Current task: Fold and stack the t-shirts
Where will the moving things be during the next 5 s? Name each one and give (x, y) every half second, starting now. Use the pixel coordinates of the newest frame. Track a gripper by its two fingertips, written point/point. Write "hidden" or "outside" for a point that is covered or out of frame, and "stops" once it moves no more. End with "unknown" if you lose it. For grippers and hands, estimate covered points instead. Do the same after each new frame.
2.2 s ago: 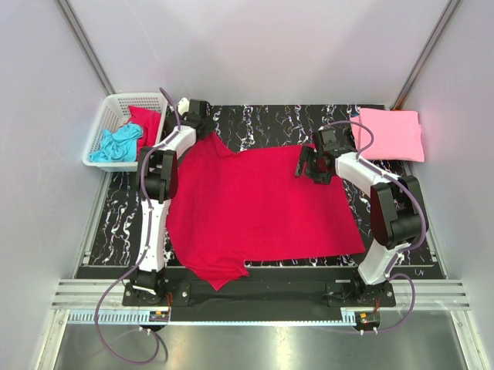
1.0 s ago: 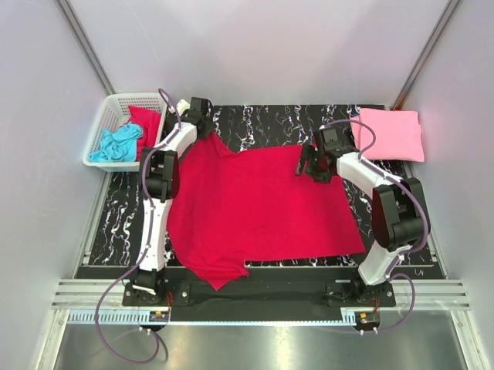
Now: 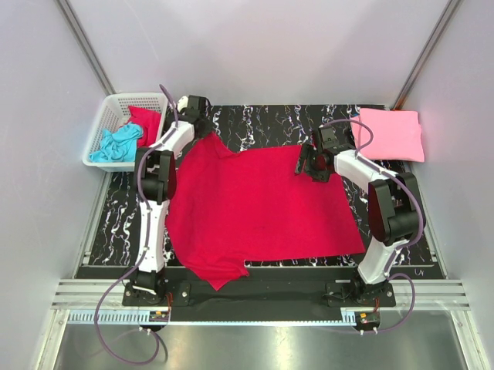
left gripper: (209, 133)/(212, 130) (206, 131)/(209, 128) (200, 143)/(205, 138) (193, 169)/(203, 160) (191, 178)/(203, 167) (190, 178)/(203, 168) (193, 174)/(203, 166) (196, 168)/(202, 163) (194, 162)/(199, 158) stops
right gripper: (296, 174)/(314, 180) (298, 167)/(316, 174) (299, 162)/(317, 169) (298, 165)/(316, 173) (298, 167)/(316, 174) (298, 168)/(316, 176) (298, 168)/(316, 176) (298, 168)/(316, 176) (309, 154)/(325, 162) (323, 137)/(336, 144) (330, 139)/(338, 145)

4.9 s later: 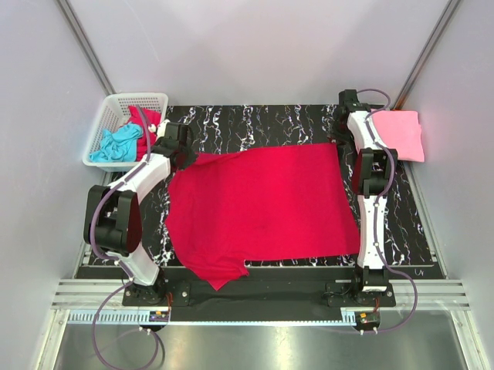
red t-shirt: (255, 209) (255, 209) (255, 209) (254, 213) (254, 218) (254, 221) stops
left gripper: (193, 161)/(197, 157) (193, 161)/(197, 157) (193, 161)/(197, 157) (186, 167)/(190, 163) (179, 173)/(183, 169) (176, 185)/(180, 181) (178, 199)/(181, 195) (176, 211)/(181, 205) (173, 215)/(184, 206) (188, 199)/(204, 188) (194, 199)/(209, 190)
right gripper: (330, 139)/(338, 144) (331, 141)/(337, 146) (333, 143)/(337, 146) (334, 156)/(338, 159) (336, 168)/(340, 171) (338, 182)/(342, 185) (339, 195)/(343, 198) (338, 200)/(346, 204) (337, 196)/(351, 202) (326, 197)/(341, 201) (329, 190)/(343, 194)

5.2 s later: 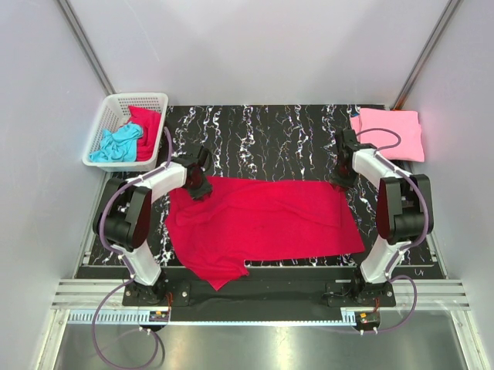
right gripper: (330, 186)/(344, 190) (333, 188)/(347, 193) (336, 188)/(347, 192) (337, 187)/(347, 192) (338, 184)/(347, 188) (338, 185)/(347, 189) (336, 186)/(347, 191) (336, 187)/(347, 192) (336, 187)/(347, 192) (337, 186)/(347, 191) (339, 181)/(347, 185)

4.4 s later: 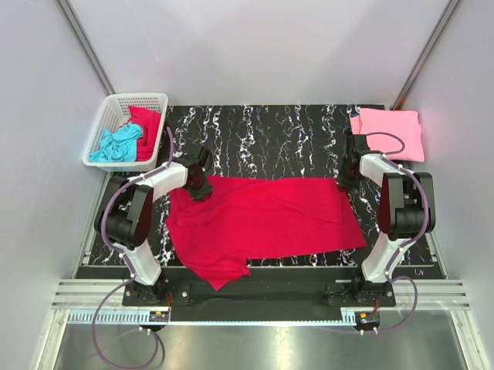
red t-shirt: (254, 221) (255, 220) (256, 219) (256, 219) (256, 219) (256, 218) (255, 212) (251, 189) (249, 184) stops
left gripper: (197, 200)/(211, 193) (197, 200)/(211, 193) (197, 200)/(211, 193) (197, 200)/(212, 192) (197, 200)/(213, 192) (198, 199)/(213, 192) (201, 189)/(216, 184) (202, 162)/(215, 157) (181, 157)/(195, 149) (185, 179)/(201, 170) (202, 189)/(217, 182)
right gripper: (337, 187)/(347, 191) (339, 183)/(347, 187) (342, 168)/(348, 172) (337, 166)/(349, 171) (324, 175)/(338, 180) (307, 188)/(323, 192) (305, 181)/(321, 185) (304, 165)/(320, 168) (317, 161)/(332, 165) (320, 178)/(335, 183) (317, 187)/(332, 191)

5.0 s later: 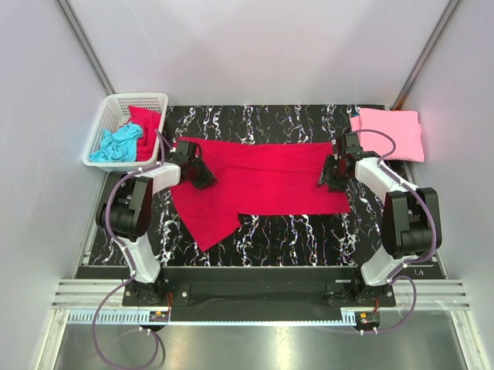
left gripper: (202, 188)/(218, 181) (198, 183)/(213, 174) (197, 180)/(211, 171) (200, 175)/(211, 167) (208, 171)/(216, 165) (206, 178)/(216, 172) (193, 192)/(208, 183) (192, 187)/(207, 177) stops

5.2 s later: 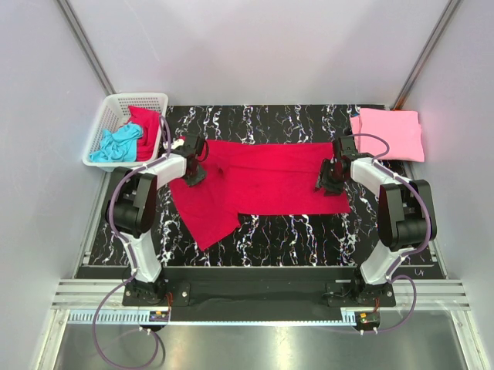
left gripper: (191, 186)/(205, 177) (192, 184)/(206, 175) (188, 187)/(202, 178) (185, 188)/(200, 179) (182, 187)/(196, 179) (186, 184)/(201, 175) (188, 185)/(202, 176) (187, 186)/(201, 177) (186, 185)/(200, 177) (184, 185)/(198, 177) (180, 186)/(194, 177)

